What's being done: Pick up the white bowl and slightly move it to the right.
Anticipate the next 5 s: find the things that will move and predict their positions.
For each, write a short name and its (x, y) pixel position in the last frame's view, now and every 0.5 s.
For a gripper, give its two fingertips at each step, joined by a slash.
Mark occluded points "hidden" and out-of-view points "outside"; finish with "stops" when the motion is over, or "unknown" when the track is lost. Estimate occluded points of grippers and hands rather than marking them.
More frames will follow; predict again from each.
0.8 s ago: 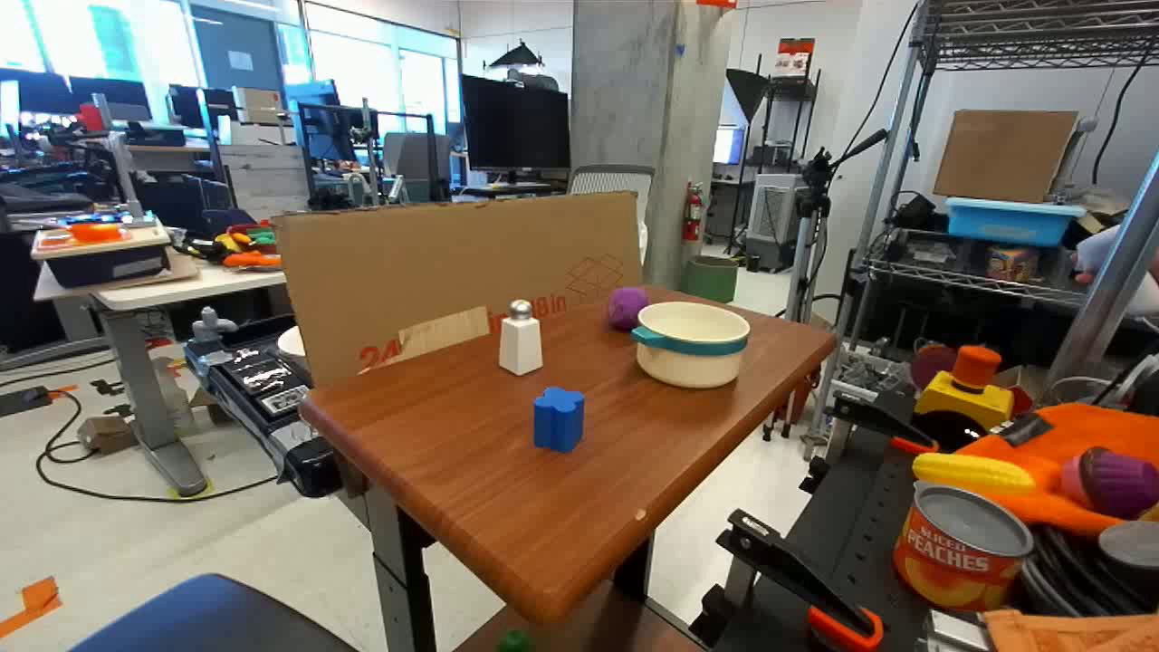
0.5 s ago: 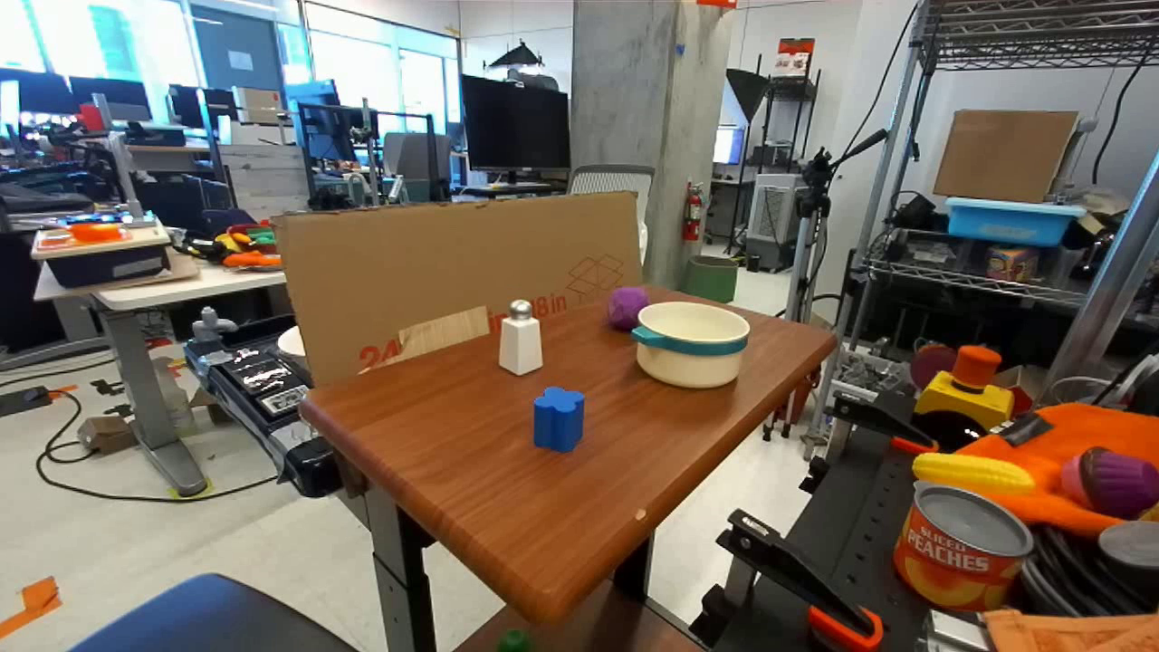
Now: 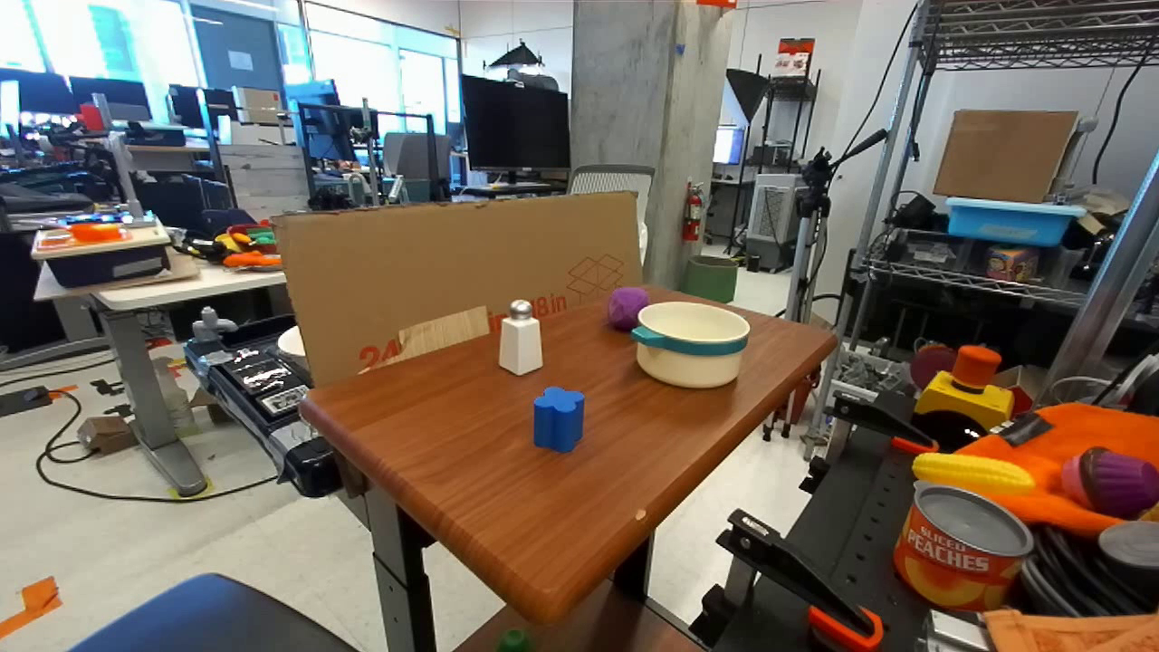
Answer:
white bowl with teal handles: (692, 344) (692, 344) (692, 344) (692, 344) (692, 344) (692, 344) (686, 341) (672, 334) (683, 311) (734, 264) (774, 232)
gripper: outside outside (832, 73)/(781, 65) (752, 182)/(705, 187) (716, 247)/(676, 259) (710, 286)/(677, 307) (698, 316)/(679, 333) (682, 327)/(680, 330) (694, 294)/(693, 296) (758, 215)/(756, 216) (809, 231)/(807, 231)

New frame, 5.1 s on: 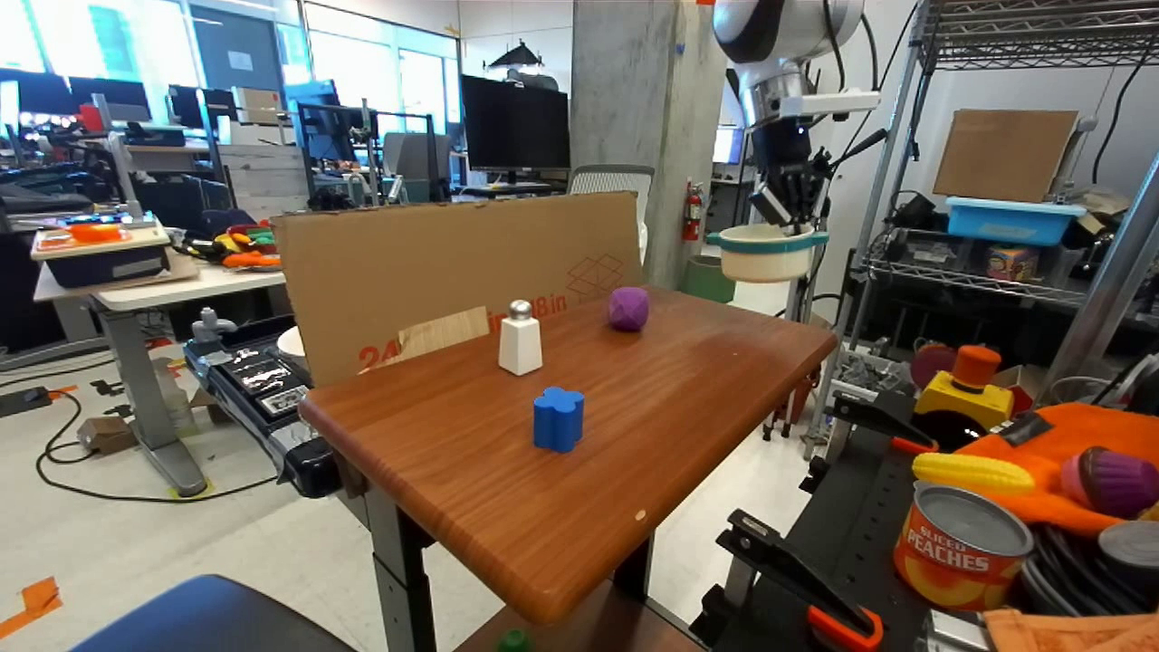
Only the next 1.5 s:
white bowl with teal handles: (766, 252) (749, 282) (739, 301) (739, 301)
gripper: (802, 250)/(800, 251) (777, 296)/(774, 297) (782, 288)/(765, 295) (769, 212)/(731, 226)

